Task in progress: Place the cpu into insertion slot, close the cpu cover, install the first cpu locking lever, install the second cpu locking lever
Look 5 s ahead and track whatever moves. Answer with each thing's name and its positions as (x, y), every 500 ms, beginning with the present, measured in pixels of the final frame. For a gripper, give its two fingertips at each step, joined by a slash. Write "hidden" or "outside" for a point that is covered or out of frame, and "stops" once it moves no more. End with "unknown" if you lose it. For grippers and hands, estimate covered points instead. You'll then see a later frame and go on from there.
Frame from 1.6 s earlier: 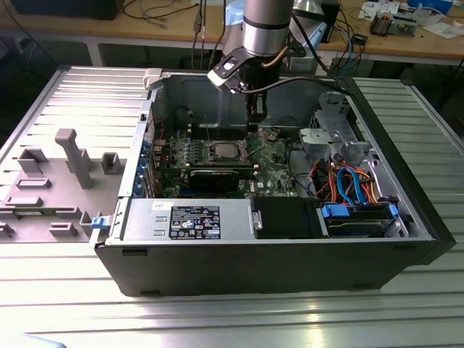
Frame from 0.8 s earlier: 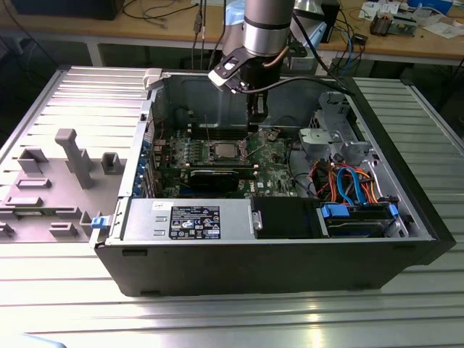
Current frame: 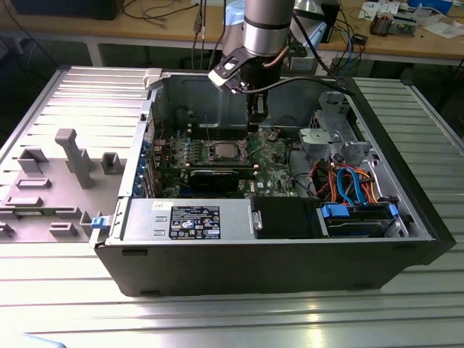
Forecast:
gripper: (251, 139)/(251, 139) (255, 139)/(255, 139) (263, 140)/(263, 140) (268, 140)/(268, 140) (273, 142)/(273, 142) (273, 145)/(273, 145) (271, 146)/(271, 146) (270, 146)/(270, 146) (270, 146)/(270, 146) (268, 146)/(268, 146) (260, 146)/(260, 146)

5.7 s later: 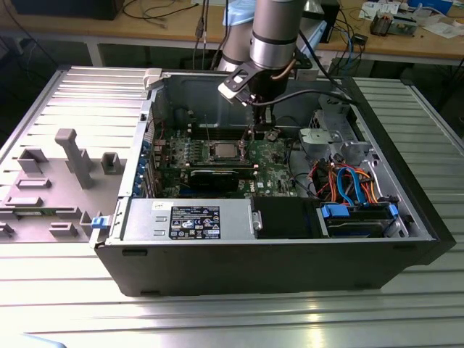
metal CPU cover: (247, 140) (246, 140) (244, 140) (243, 140) (240, 140) (237, 141) (232, 145) (228, 148) stops
gripper: (257, 147)/(257, 147) (256, 147)/(256, 147) (253, 147)/(253, 147) (251, 148)/(251, 147) (249, 148)/(249, 148) (247, 148)/(247, 148) (244, 148)/(244, 148) (237, 150)/(237, 150) (229, 152)/(229, 152) (224, 153)/(224, 153) (219, 153)/(219, 153)

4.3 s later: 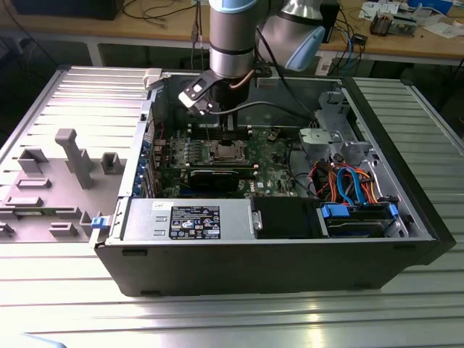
gripper: (225, 153)/(225, 152) (221, 153)/(221, 153) (219, 153)/(219, 153) (217, 156)/(217, 156) (217, 158)/(217, 158) (217, 160)/(217, 159) (217, 158)/(217, 158) (217, 157)/(217, 157) (222, 157)/(222, 157) stops

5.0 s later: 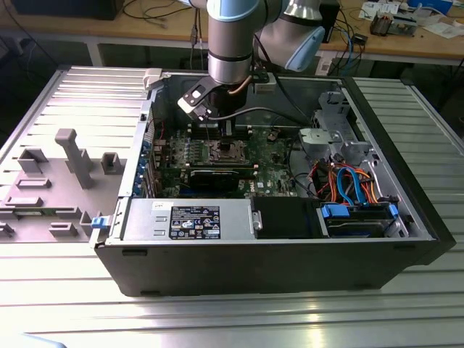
gripper: (224, 157)/(224, 157) (224, 157)/(224, 157) (224, 156)/(224, 156) (224, 154)/(224, 154) (224, 151)/(224, 151) (224, 149)/(224, 148) (225, 145)/(225, 144) (225, 142)/(225, 141) stops

